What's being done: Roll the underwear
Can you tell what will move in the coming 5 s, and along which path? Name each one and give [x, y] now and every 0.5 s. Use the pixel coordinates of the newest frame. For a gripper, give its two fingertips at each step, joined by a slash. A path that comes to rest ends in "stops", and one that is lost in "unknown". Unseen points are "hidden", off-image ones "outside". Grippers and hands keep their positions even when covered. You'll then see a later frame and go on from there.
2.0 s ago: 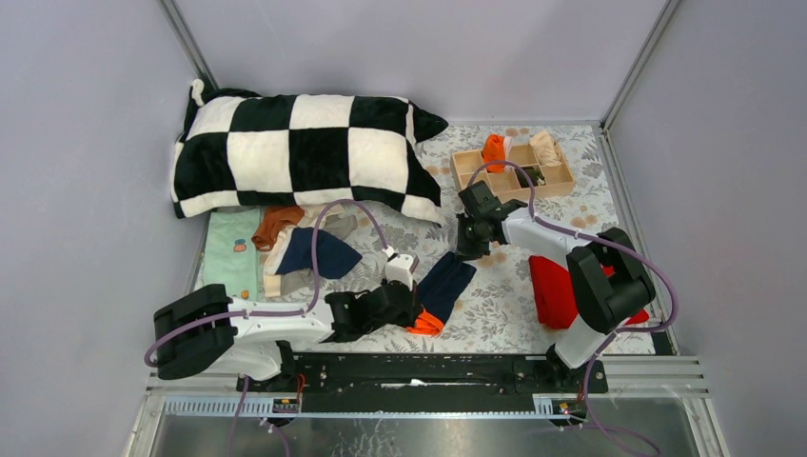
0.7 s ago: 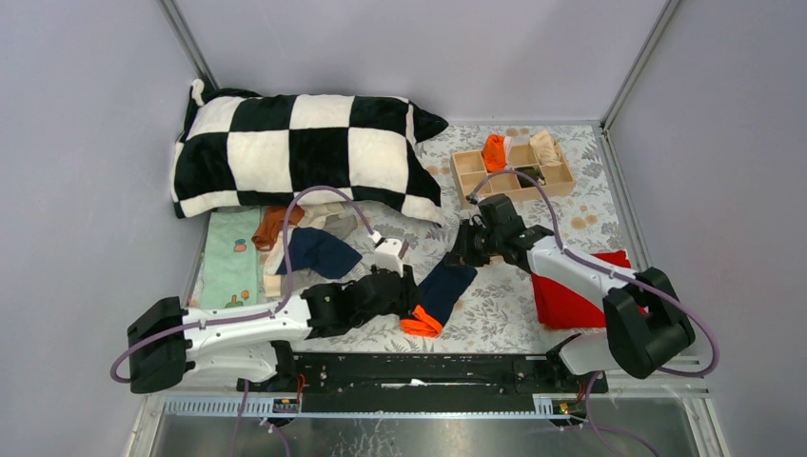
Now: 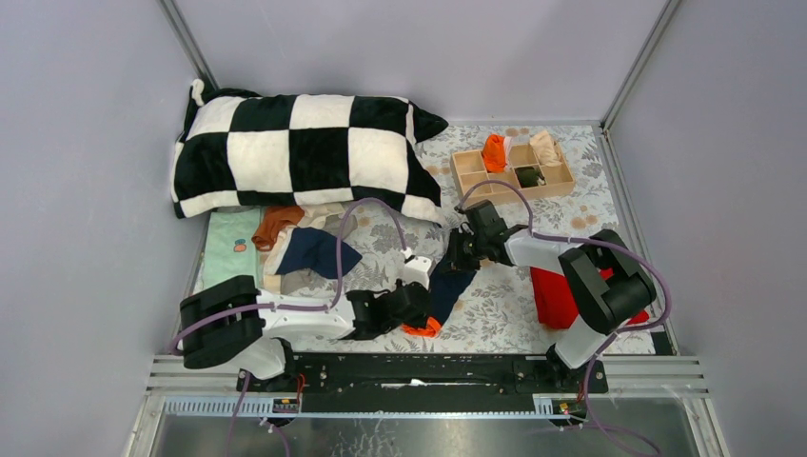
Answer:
navy underwear with orange waistband: [441, 293] [440, 293] [438, 290] [438, 288] [440, 287] [438, 287] [430, 285] [426, 283] stops
robot's left gripper: [429, 309]/[431, 309] [420, 301]/[424, 302] [437, 324]/[443, 326] [440, 337]/[444, 339] [421, 318]/[426, 318] [401, 288]/[406, 287] [395, 266]/[400, 266] [370, 277]/[389, 275] [390, 304]/[415, 303] [398, 307]/[423, 306] [389, 312]/[413, 310]
robot's right gripper: [440, 271]/[441, 271] [435, 247]/[438, 247] [435, 253]/[437, 253] [440, 260]/[443, 259] [452, 264]/[455, 264] [460, 285]/[464, 284] [453, 292]/[458, 291] [449, 286]/[477, 288] [435, 303]/[461, 305] [431, 306]/[450, 308] [433, 313]/[442, 316]

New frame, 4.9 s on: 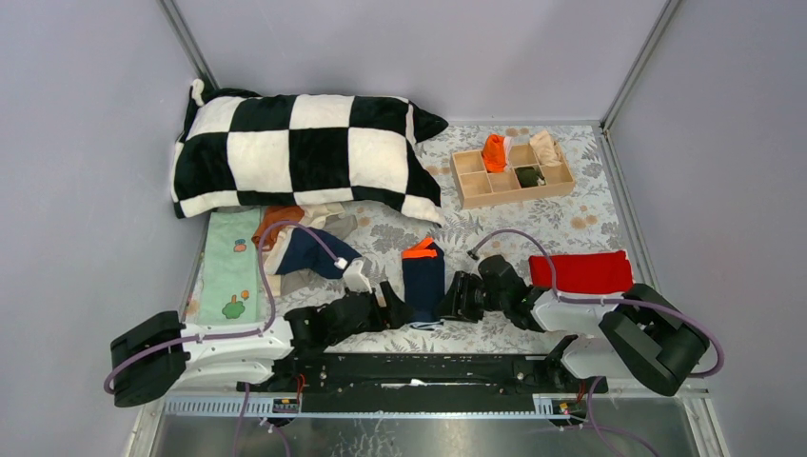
robot's left gripper: [390, 311]/[414, 310] [385, 315]/[409, 313] [395, 317]/[413, 313] [402, 318]/[414, 314] [404, 312]/[415, 308] [409, 313]/[410, 312] [408, 310]/[408, 310] [397, 302]/[397, 302] [395, 306]/[395, 306] [390, 309]/[390, 309] [389, 310]/[389, 310]
robot's right gripper: [433, 313]/[443, 316] [436, 314]/[437, 314] [430, 305]/[430, 306] [429, 306]/[429, 307] [431, 312]/[431, 313] [430, 313]/[431, 314] [430, 294]/[445, 300] [438, 275]/[456, 265] [420, 296]/[430, 273] [423, 333]/[421, 308] [416, 332]/[406, 313]

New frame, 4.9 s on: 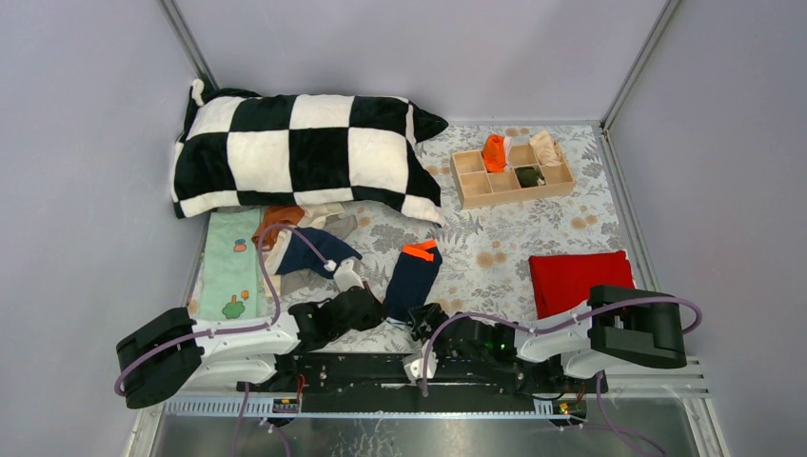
robot's left gripper: [389, 310]/[389, 310] [389, 312]/[389, 312] [390, 312]/[390, 312] [376, 298]/[391, 291] [369, 299]/[386, 292] [368, 298]/[386, 291] [366, 299]/[385, 295] [370, 298]/[392, 296] [376, 285]/[396, 284] [388, 288]/[401, 288] [384, 280]/[403, 280]
robot's right gripper: [418, 332]/[409, 312] [410, 330]/[400, 314] [407, 323]/[407, 322] [408, 322]/[408, 322] [405, 308]/[405, 308] [410, 304]/[410, 304] [419, 295]/[419, 295] [419, 288]/[419, 288] stops

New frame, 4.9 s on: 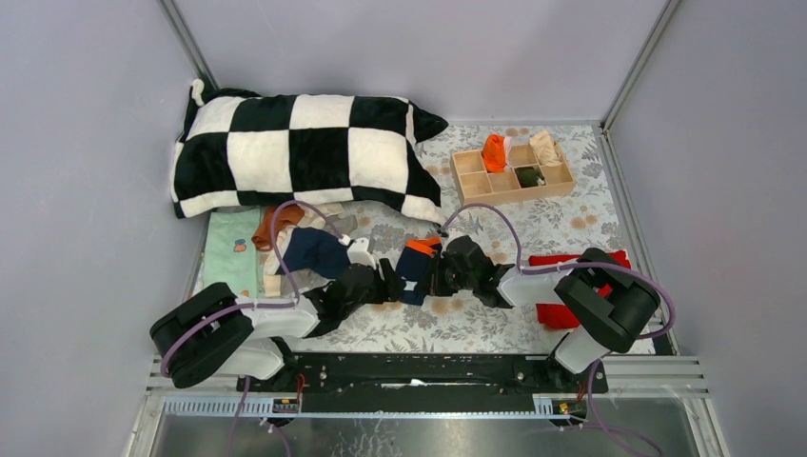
robot's left gripper: [385, 280]/[404, 280] [380, 275]/[402, 275] [378, 286]/[395, 289] [387, 284]/[400, 287] [389, 272]/[401, 275] [392, 281]/[399, 282] [401, 277]/[401, 277] [403, 275]/[403, 275] stops
robot's right gripper: [417, 288]/[417, 288] [416, 289]/[416, 289] [416, 289]/[416, 289] [416, 290]/[416, 290] [415, 290]/[415, 290] [415, 291]/[415, 291] [410, 289]/[420, 288] [426, 271]/[440, 261] [424, 300]/[421, 279] [428, 309]/[419, 295] [425, 299]/[415, 286]

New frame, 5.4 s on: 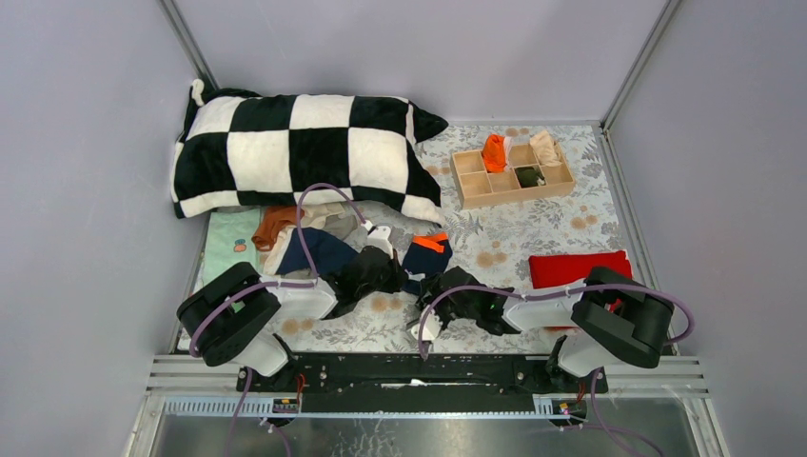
robot's left gripper: [406, 273]/[406, 273] [404, 273]/[405, 273] [373, 256]/[394, 255] [370, 262]/[391, 261] [379, 268]/[399, 269] [390, 270]/[411, 272] [401, 264]/[423, 267] [403, 264]/[425, 267] [406, 263]/[422, 265] [413, 261]/[417, 261] [408, 260]/[412, 260]
robot's right gripper: [429, 292]/[421, 281] [423, 287]/[423, 287] [421, 290]/[421, 290] [418, 294]/[418, 294] [425, 288]/[425, 288] [434, 287]/[434, 287] [433, 282]/[433, 282] [431, 282]/[431, 282] [430, 281]/[430, 281] [424, 281]/[434, 284] [437, 270]/[456, 265]

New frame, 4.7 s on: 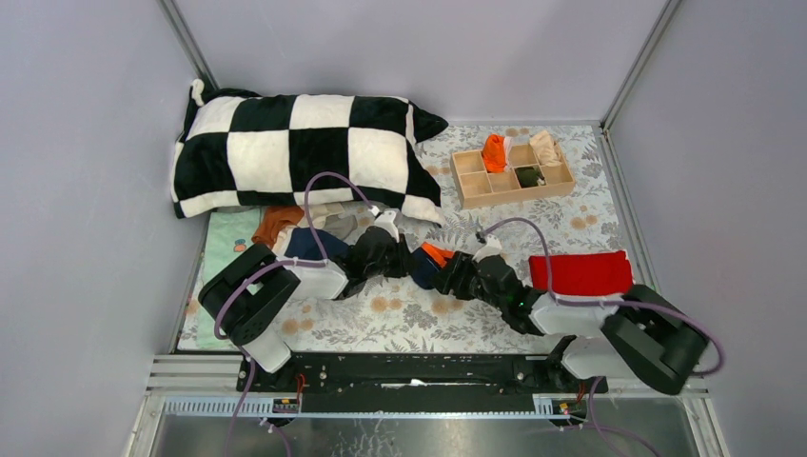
navy underwear with orange waistband: [427, 266] [420, 267] [409, 276] [409, 276] [409, 276] [409, 276] [411, 277] [415, 278] [422, 280] stops
robot's left gripper: [412, 260]/[416, 260] [401, 264]/[405, 264] [390, 275]/[394, 275] [390, 275]/[394, 275] [391, 276]/[395, 276] [387, 275]/[396, 275] [370, 252]/[394, 249] [364, 263]/[389, 260] [378, 268]/[403, 265] [394, 274]/[418, 268] [411, 276]/[434, 270]
robot's right gripper: [429, 278]/[444, 280] [436, 269]/[452, 255] [419, 303]/[414, 279] [414, 311]/[404, 291] [409, 299]/[400, 282] [406, 291]/[406, 291] [405, 291]/[405, 291] [411, 288]/[411, 288] [418, 284]/[418, 284] stops

